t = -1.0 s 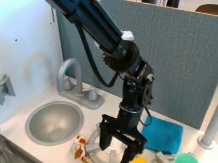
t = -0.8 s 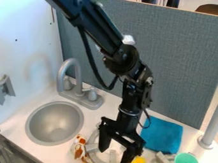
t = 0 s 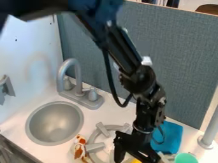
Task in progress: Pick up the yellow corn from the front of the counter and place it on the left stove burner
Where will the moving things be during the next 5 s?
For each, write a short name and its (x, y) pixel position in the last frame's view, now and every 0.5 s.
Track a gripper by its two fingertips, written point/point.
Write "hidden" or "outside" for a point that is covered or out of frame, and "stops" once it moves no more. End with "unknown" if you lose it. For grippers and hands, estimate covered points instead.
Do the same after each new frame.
yellow corn: (137, 161) (137, 161) (137, 161) hidden (126, 154) (111, 135) (106, 139) (102, 143) (103, 141) (110, 144) (110, 143)
black robot gripper: (118, 162)/(142, 162) outside outside outside outside (96, 138)/(112, 144) (94, 145)/(110, 152) (90, 150)/(106, 157) (91, 147)/(107, 154) (99, 151)/(115, 157) (97, 152)/(117, 159)

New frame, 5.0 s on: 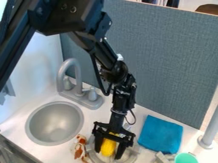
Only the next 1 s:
black robot gripper: (97, 152)/(117, 159) (100, 149)/(123, 158) (124, 153)/(150, 162)

